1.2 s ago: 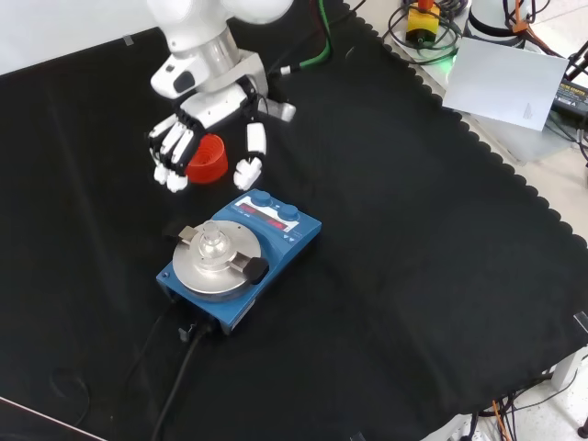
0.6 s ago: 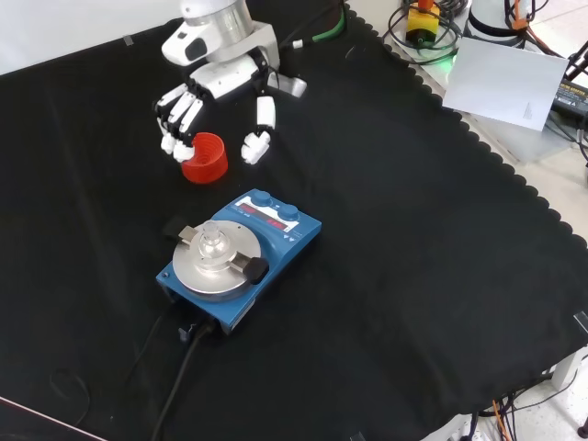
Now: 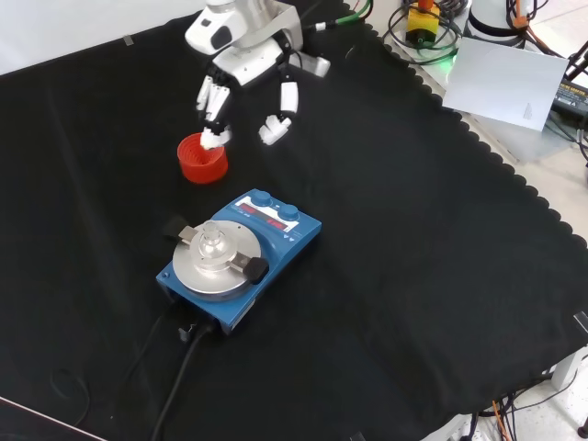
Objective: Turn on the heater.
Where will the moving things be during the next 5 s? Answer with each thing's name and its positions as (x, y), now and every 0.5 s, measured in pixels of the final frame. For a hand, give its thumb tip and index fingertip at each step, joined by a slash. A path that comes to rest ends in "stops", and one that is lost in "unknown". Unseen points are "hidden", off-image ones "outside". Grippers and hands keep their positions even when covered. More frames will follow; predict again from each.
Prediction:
white robot hand: (266, 139)/(210, 143) (289, 126)/(244, 138) (312, 135)/(276, 152) (311, 135)/(277, 160) (314, 136)/(277, 170) (318, 141)/(283, 177) (320, 151)/(288, 188) (319, 160)/(289, 198) (318, 163)/(289, 201) (318, 166)/(290, 205) (318, 169)/(292, 208)

